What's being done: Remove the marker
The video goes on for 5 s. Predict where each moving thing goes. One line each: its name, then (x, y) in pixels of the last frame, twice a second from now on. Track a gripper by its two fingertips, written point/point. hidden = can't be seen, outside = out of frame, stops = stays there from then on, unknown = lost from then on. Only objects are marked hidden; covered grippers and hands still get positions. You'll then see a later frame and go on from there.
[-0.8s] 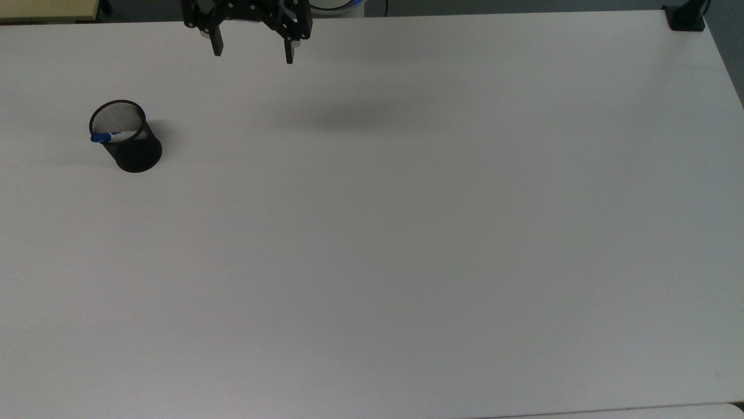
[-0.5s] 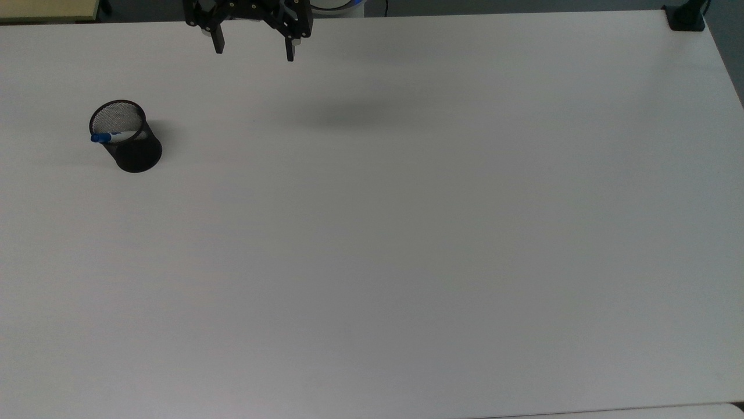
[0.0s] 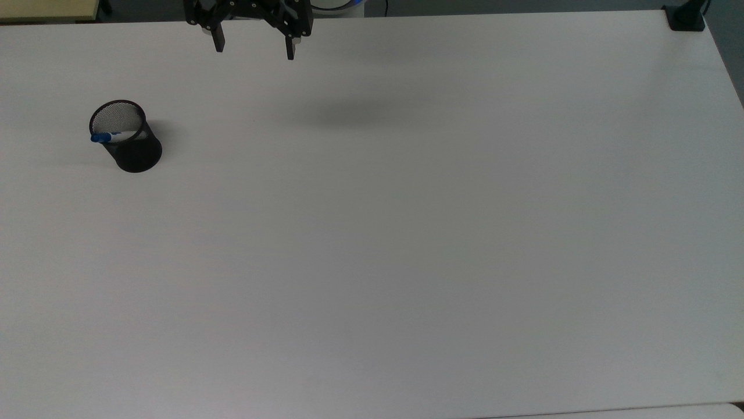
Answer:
white marker with blue cap: (120, 137) (120, 137) (120, 137) (120, 137) (120, 137) (120, 137) (119, 137) (117, 136) (114, 135) (100, 121) (117, 86)
gripper: (224, 48)/(288, 55) (222, 47)/(286, 54) (173, 38)/(238, 46) (88, 56)/(152, 73) (69, 89)/(126, 108) (82, 128)/(126, 145) (85, 142)/(106, 151) (87, 147)/(97, 151) (85, 146)/(94, 150) (66, 130)/(76, 134) (64, 83)/(75, 87)

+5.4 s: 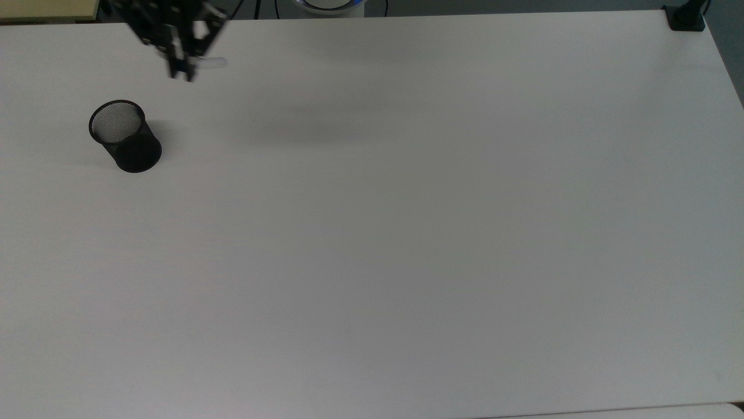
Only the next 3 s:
white marker with blue cap: (202, 64) (314, 99) (353, 130) (372, 153) (377, 164) (366, 163) (381, 164)
gripper: (180, 76)/(192, 78) (298, 128)/(308, 129) (349, 175)/(358, 176) (359, 193)/(371, 194) (342, 192)/(390, 196) (332, 180)/(384, 187) (279, 77)/(339, 91)

